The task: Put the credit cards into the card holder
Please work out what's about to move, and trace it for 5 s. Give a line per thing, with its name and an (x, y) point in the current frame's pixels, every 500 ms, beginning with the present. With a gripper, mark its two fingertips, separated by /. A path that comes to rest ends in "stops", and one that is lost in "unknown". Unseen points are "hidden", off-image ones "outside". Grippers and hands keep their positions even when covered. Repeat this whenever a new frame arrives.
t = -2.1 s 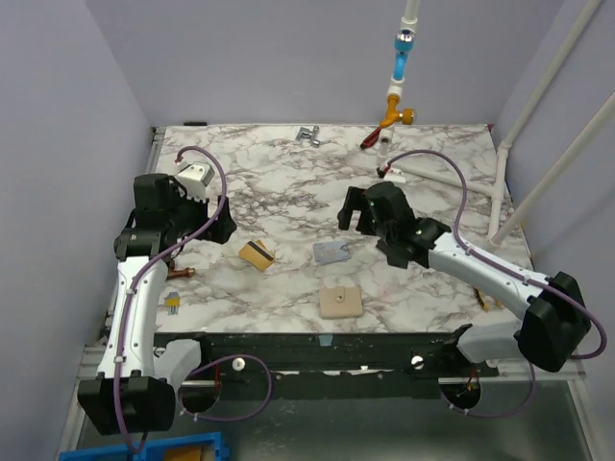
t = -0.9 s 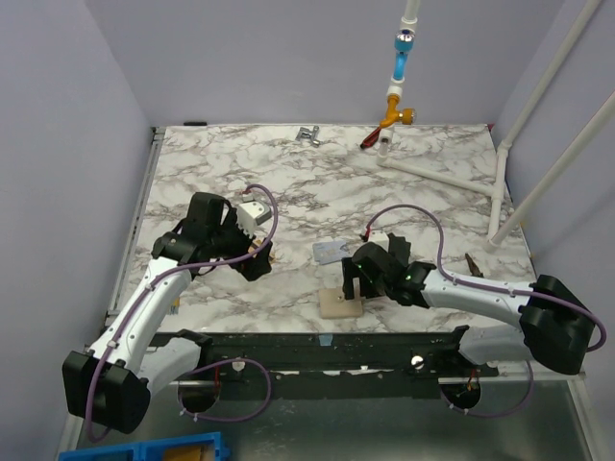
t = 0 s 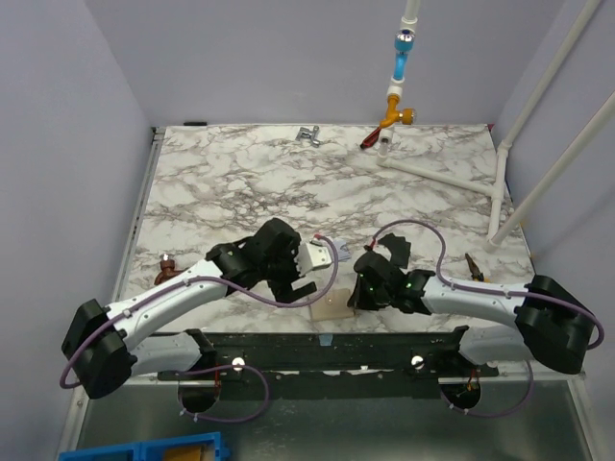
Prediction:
beige card holder: (332, 304) (335, 285) (340, 286) (332, 279) (330, 274) (327, 269) (324, 264) (319, 275) (318, 278) (319, 281) (321, 285)
robot's left gripper: (290, 263)/(300, 296) (293, 247)/(311, 276) (295, 253)/(320, 266) (303, 270)/(324, 275) (310, 272)/(324, 275) (316, 268)/(316, 268) (314, 258)/(314, 258) (312, 268)/(312, 268) (312, 270)/(312, 270) (313, 269)/(313, 269) (313, 274)/(313, 274)
robot's right gripper: (350, 303)/(350, 303) (354, 286)/(354, 286) (360, 288)/(360, 288) (351, 282)/(351, 282) (345, 281)/(345, 281) (344, 281)/(348, 283) (333, 266)/(350, 265) (315, 277)/(333, 271) (317, 276)/(328, 271) (320, 268)/(322, 267) (336, 265)/(336, 265)

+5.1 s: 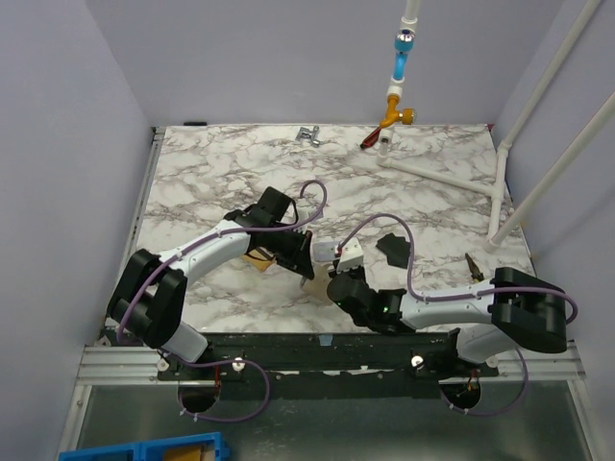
beige card holder: (321, 285) (324, 290) (327, 293) stops
robot's left gripper: (314, 276)/(314, 276) (308, 276)/(314, 279) (276, 230)/(294, 248) (235, 219)/(250, 242) (238, 224)/(245, 250) (243, 231)/(244, 258) (247, 229)/(245, 254) (250, 232)/(246, 251) (245, 204)/(256, 223) (243, 223)/(262, 224) (241, 237)/(258, 236)
robot's right gripper: (338, 265)/(338, 265) (340, 278)/(340, 278) (340, 283)/(356, 279) (277, 238)/(299, 236) (267, 244)/(284, 242) (270, 235)/(285, 236) (268, 238)/(282, 240) (277, 246)/(290, 248) (275, 239)/(292, 238) (282, 244)/(300, 243) (287, 248)/(304, 245)

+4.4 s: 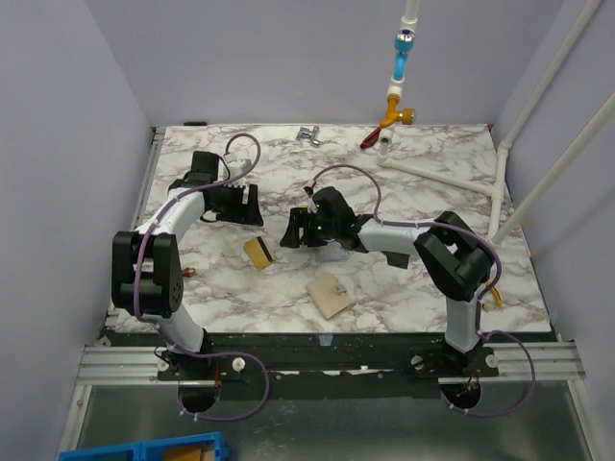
gold credit card with black stripe: (258, 253) (258, 253) (258, 253) (258, 253) (258, 253) (264, 260) (269, 265) (270, 266) (270, 267) (273, 265) (278, 263)
stack of gold credit cards: (259, 253) hidden hidden hidden hidden hidden (271, 264) (272, 265) (272, 265) (275, 264) (279, 262)
robot's left gripper: (243, 220)/(262, 222) (242, 235)/(257, 234) (221, 207)/(250, 205) (190, 214)/(217, 207) (180, 217)/(205, 209) (178, 215)/(204, 208) (184, 220)/(209, 213) (204, 227)/(229, 232) (198, 223)/(223, 229) (197, 225)/(223, 232) (210, 234)/(234, 245)
robot's right gripper: (280, 245)/(298, 243) (288, 247)/(305, 245) (255, 247)/(281, 236) (238, 251)/(262, 233) (231, 250)/(247, 235) (243, 254)/(253, 244) (250, 261)/(264, 247) (256, 251)/(280, 236) (251, 268)/(276, 250) (252, 267)/(277, 247) (264, 261)/(290, 244)

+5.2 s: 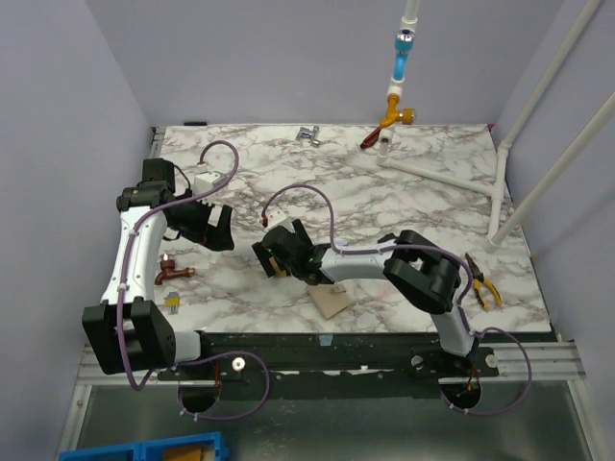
gold credit card with black stripe: (279, 262) (279, 262) (279, 262) (279, 262) (279, 262) (284, 262) (293, 261) stops
stack of gold credit cards: (280, 262) (280, 262) (280, 262) hidden hidden hidden hidden hidden hidden hidden (299, 261)
robot's left gripper: (209, 233)/(234, 246) (230, 230)/(247, 254) (255, 220)/(261, 249) (261, 238)/(259, 265) (272, 241)/(266, 262) (283, 242)/(277, 260) (291, 242)/(285, 258) (294, 232)/(292, 250) (294, 245)/(291, 262) (299, 242)/(296, 256) (296, 238)/(303, 253)
robot's right gripper: (267, 261)/(294, 244) (280, 239)/(305, 234) (285, 245)/(303, 246) (286, 251)/(300, 253) (289, 251)/(301, 254) (299, 245)/(311, 250) (301, 246)/(311, 250) (300, 251)/(310, 254) (299, 255)/(307, 257) (300, 254)/(308, 256) (303, 249)/(312, 251)

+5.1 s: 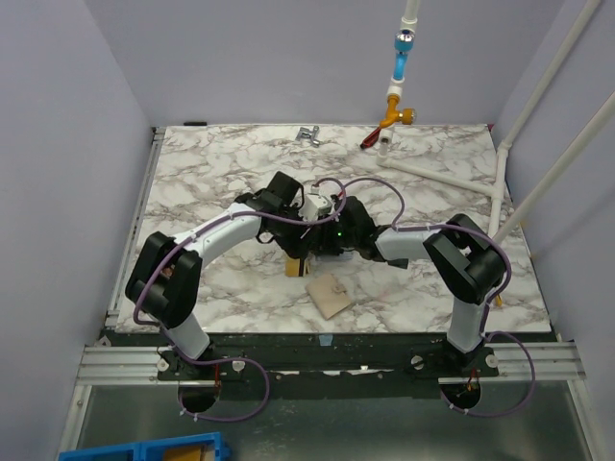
robot's left gripper: (296, 244)/(306, 256) (290, 258)/(304, 262) (283, 254)/(298, 259) (292, 256)/(298, 257) (293, 256)/(294, 256) (292, 257)/(293, 257) (293, 257)/(293, 257) (293, 257)/(293, 257) (290, 253)/(291, 253) (284, 262)/(288, 263) (286, 275)/(294, 277)
robot's right gripper: (303, 249)/(311, 251) (302, 250)/(312, 251) (304, 251)/(313, 253) (304, 253)/(313, 254) (306, 254)/(312, 255) (304, 252)/(313, 253) (303, 259)/(312, 260) (306, 261)/(315, 263) stops

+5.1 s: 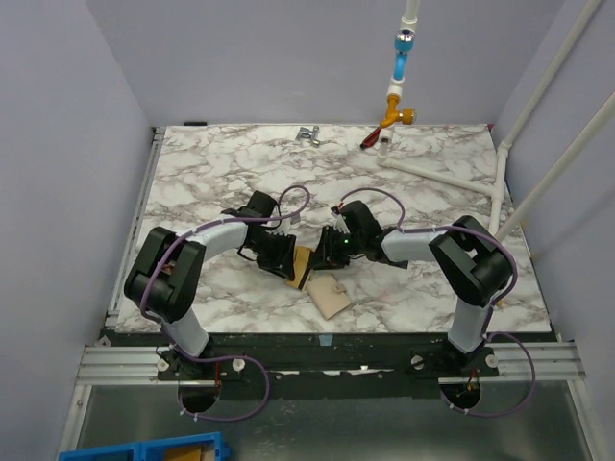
gold credit card with black stripe: (300, 268) (300, 267) (300, 264) (313, 247) (324, 225) (326, 219) (326, 220) (334, 234) (336, 276) (343, 287) (353, 287)
robot's left gripper: (286, 276)/(294, 278) (292, 279)/(294, 279) (289, 279)/(289, 279) (307, 257)/(307, 257) (316, 230)/(316, 230) (319, 227)/(319, 227) (324, 233)/(324, 233) (321, 237)/(326, 239) (298, 244)/(305, 251) (294, 247)/(301, 255) (310, 264)/(316, 275)
robot's right gripper: (308, 266)/(314, 267) (308, 266)/(313, 268) (307, 265)/(314, 267) (316, 240)/(328, 244) (322, 237)/(325, 240) (326, 231)/(326, 231) (327, 224)/(328, 224) (333, 229)/(333, 229) (338, 285)/(338, 285) (347, 283)/(347, 283) (356, 290)/(356, 290)

